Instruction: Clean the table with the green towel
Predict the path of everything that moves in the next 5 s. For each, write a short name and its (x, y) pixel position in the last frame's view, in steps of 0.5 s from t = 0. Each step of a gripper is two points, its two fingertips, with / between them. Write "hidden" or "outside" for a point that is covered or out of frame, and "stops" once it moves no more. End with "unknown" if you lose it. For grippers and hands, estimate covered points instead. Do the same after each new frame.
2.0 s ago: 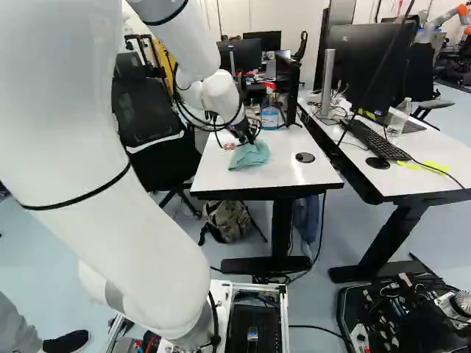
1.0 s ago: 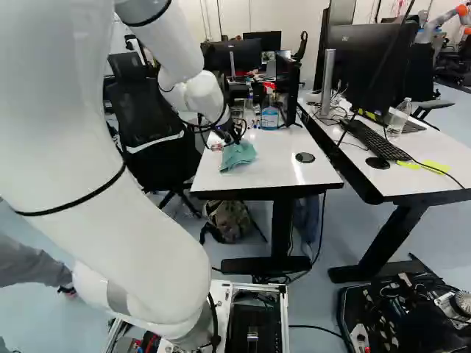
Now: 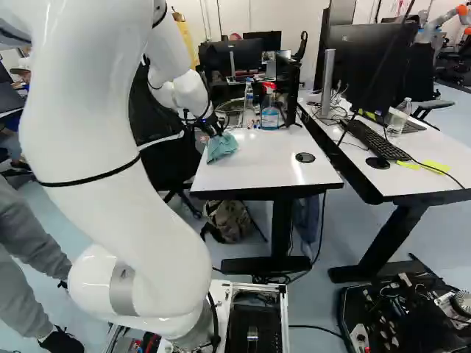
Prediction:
robot's right gripper: (218, 142)/(223, 142) (215, 140)/(219, 140) (219, 145)/(223, 145) (219, 149)/(223, 149) (219, 149)/(223, 149) (219, 152)/(223, 152) (219, 151)/(223, 151) (227, 149)/(231, 149) (232, 152)/(236, 152) (226, 156)/(230, 156) (218, 154)/(223, 154)

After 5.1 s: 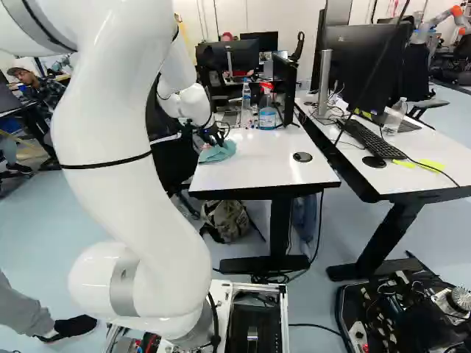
green towel: (218, 152) (220, 148) (227, 148) (227, 151) (224, 153) (222, 157) (215, 163) (212, 165) (215, 158) (219, 148) (223, 141)
robot's right gripper: (219, 153)/(223, 153) (223, 149)/(227, 149) (232, 150)/(236, 150) (231, 154)/(235, 154) (227, 152)/(232, 153) (223, 154)/(228, 154) (214, 159)/(219, 159) (209, 159)/(214, 158) (210, 155)/(215, 155) (215, 144)/(220, 144) (221, 135)/(225, 135)

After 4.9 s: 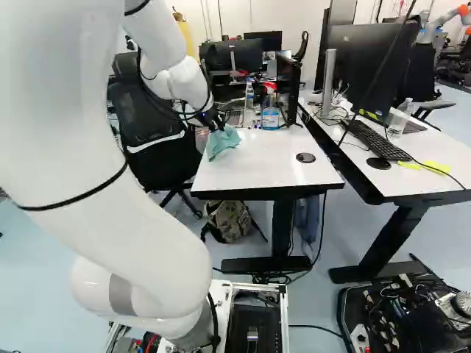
green towel: (223, 141) (224, 141) (224, 145) (224, 148) (224, 150) (224, 151) (224, 152) (222, 152) (219, 150) (221, 147) (226, 147)
robot's right gripper: (220, 136)/(225, 136) (222, 136)/(227, 136) (223, 142)/(227, 142) (223, 146)/(228, 146) (223, 148)/(228, 148) (223, 152)/(227, 152) (223, 152)/(227, 152) (222, 153)/(226, 153) (217, 150)/(221, 150) (223, 146)/(227, 146) (232, 147)/(236, 147)

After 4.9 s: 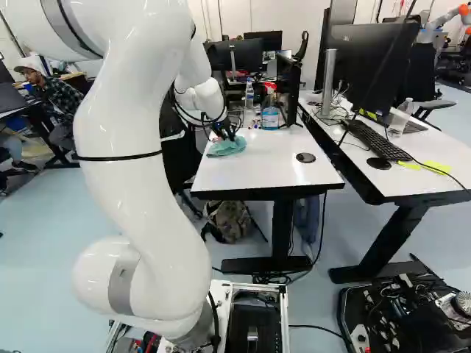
green towel: (227, 146) (224, 150) (220, 154) (217, 156) (218, 151) (223, 148) (225, 150) (223, 153) (218, 155) (216, 158) (215, 161)
robot's right gripper: (230, 147)/(234, 147) (231, 151)/(235, 151) (226, 156)/(231, 156) (217, 155)/(222, 155) (219, 150)/(223, 150) (227, 147)/(231, 148) (232, 150)/(237, 150) (225, 154)/(230, 154) (220, 154)/(225, 154) (218, 155)/(222, 155) (213, 159)/(218, 159)

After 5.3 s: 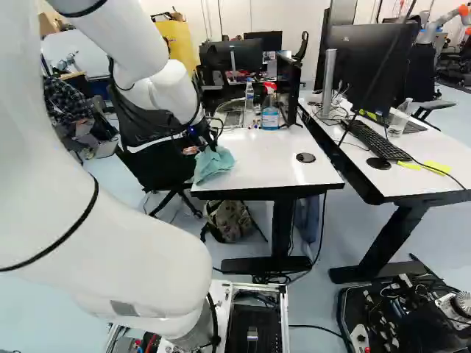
green towel: (213, 163) (215, 160) (225, 158) (237, 156) (248, 155) (260, 154) (273, 153) (286, 152) (294, 151) (297, 153) (297, 156)
robot's right gripper: (212, 158)/(217, 158) (211, 155)/(217, 154) (222, 154)/(227, 154) (235, 151)/(240, 151) (248, 150)/(253, 151) (260, 149)/(265, 150) (273, 148)/(278, 149) (286, 147)/(291, 148) (297, 146)/(303, 147) (294, 144)/(307, 148) (284, 140)/(316, 148)

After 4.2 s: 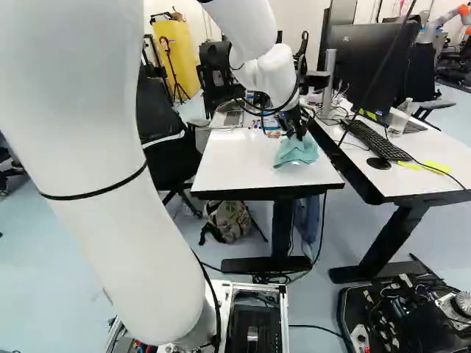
green towel: (297, 151) (297, 154) (297, 158) stops
robot's right gripper: (297, 146)/(303, 147) (289, 142)/(312, 148) (284, 140)/(316, 148) (284, 140)/(316, 148) (279, 140)/(310, 148) (268, 142)/(299, 149) (253, 145)/(283, 150) (235, 149)/(265, 153) (219, 155)/(250, 156) (209, 159)/(241, 160) (204, 161)/(236, 161)

